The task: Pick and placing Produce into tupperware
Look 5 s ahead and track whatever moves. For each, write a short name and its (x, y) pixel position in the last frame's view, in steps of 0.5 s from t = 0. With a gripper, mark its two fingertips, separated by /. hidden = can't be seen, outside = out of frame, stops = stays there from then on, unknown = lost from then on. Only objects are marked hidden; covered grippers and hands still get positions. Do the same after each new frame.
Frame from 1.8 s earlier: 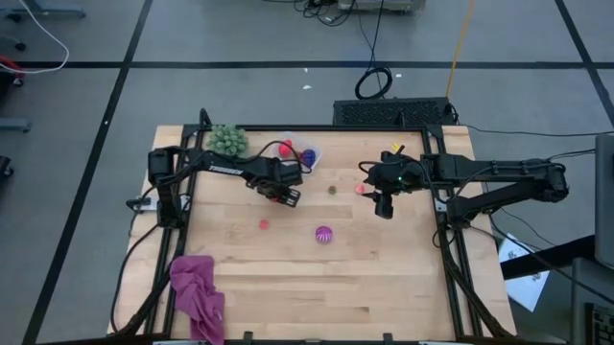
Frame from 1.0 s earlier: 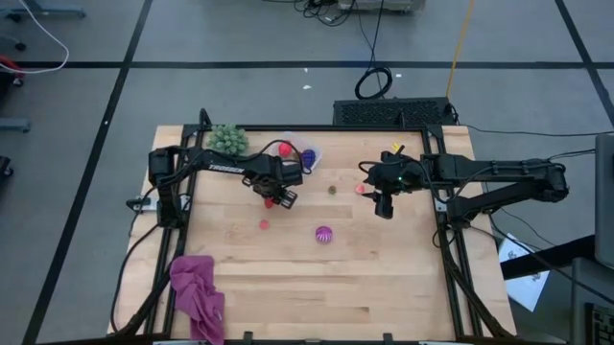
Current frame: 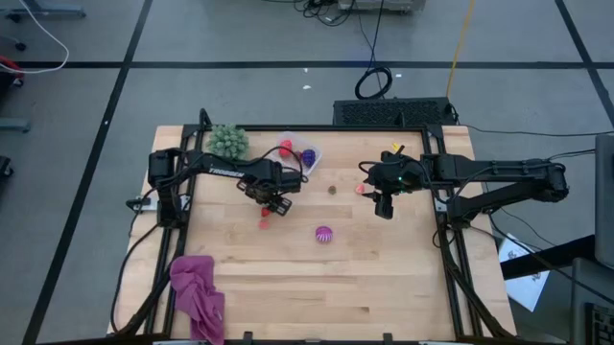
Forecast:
robot's left gripper: (258, 198)/(270, 206) (260, 204)/(272, 212) (260, 208)/(273, 216) (261, 211)/(273, 219) (261, 213)/(271, 219) (261, 211)/(271, 217) (262, 209)/(273, 215) (265, 208)/(273, 213) (265, 208)/(272, 213) (272, 182)/(280, 188) (285, 147)/(293, 151)

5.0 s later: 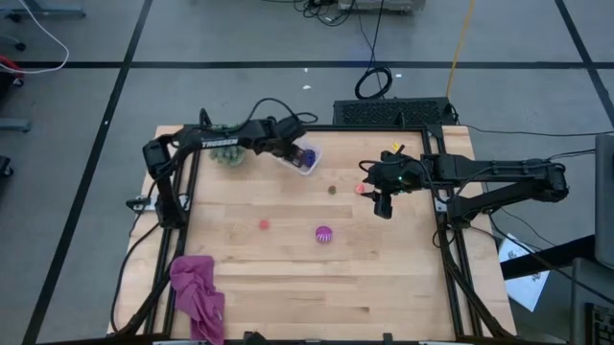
robot's left gripper: (285, 147)/(293, 151) (292, 153)/(299, 158) (293, 154)/(301, 159) (293, 149)/(304, 155) (275, 159)/(284, 169) (269, 202)/(276, 215) (262, 217)/(270, 228) (262, 217)/(270, 228) (257, 215)/(265, 226) (262, 216)/(270, 226) (256, 216)/(264, 226)

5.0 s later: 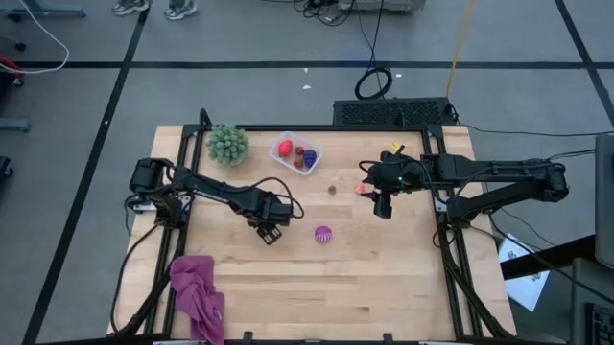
robot's left gripper: (256, 216)/(264, 226) (259, 216)/(267, 226) (260, 218)/(265, 224) (263, 208)/(268, 215) (283, 152)/(288, 158) (287, 148)/(292, 154) (288, 155)/(293, 160) (287, 153)/(294, 161) (290, 139)/(300, 150) (315, 180)/(320, 194) (323, 184)/(328, 198)
robot's right gripper: (361, 194)/(363, 182) (361, 194)/(363, 182) (361, 194)/(363, 182) (361, 194)/(363, 182) (362, 194)/(364, 183) (361, 194)/(363, 182) (361, 194)/(363, 183) (361, 194)/(363, 182) (361, 194)/(363, 183) (361, 193)/(363, 182) (363, 178)/(366, 168)

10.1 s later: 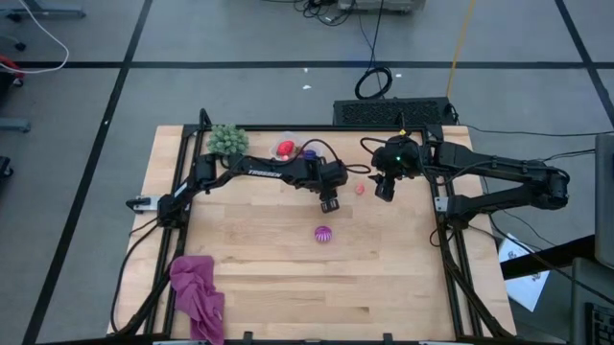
robot's left gripper: (332, 184)/(334, 192) (333, 178)/(337, 191) (332, 182)/(336, 194) (334, 185)/(337, 195) (335, 187)/(336, 193) (335, 175)/(337, 182) (303, 155)/(305, 162) (288, 151)/(291, 158) stops

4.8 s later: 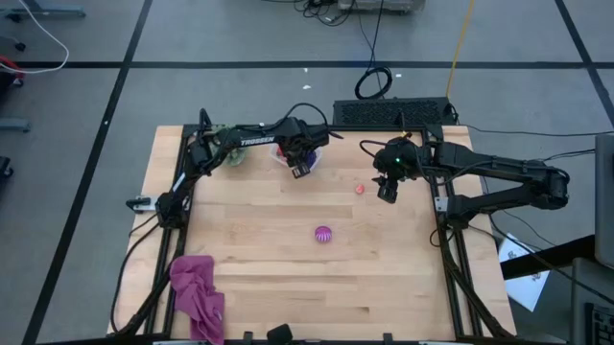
robot's left gripper: (289, 152)/(291, 159) (289, 152)/(292, 159) (290, 152)/(293, 159) (290, 148)/(294, 159) (288, 145)/(294, 162) (295, 148)/(304, 165) (309, 190)/(313, 210) (292, 185)/(296, 204) (258, 155)/(266, 172) (237, 149)/(248, 166) (238, 149)/(249, 165)
robot's right gripper: (373, 179)/(376, 168) (373, 179)/(376, 168) (373, 179)/(376, 169) (372, 182)/(375, 171) (372, 182)/(375, 171) (372, 182)/(375, 171) (372, 182)/(375, 171) (362, 187)/(365, 177) stops

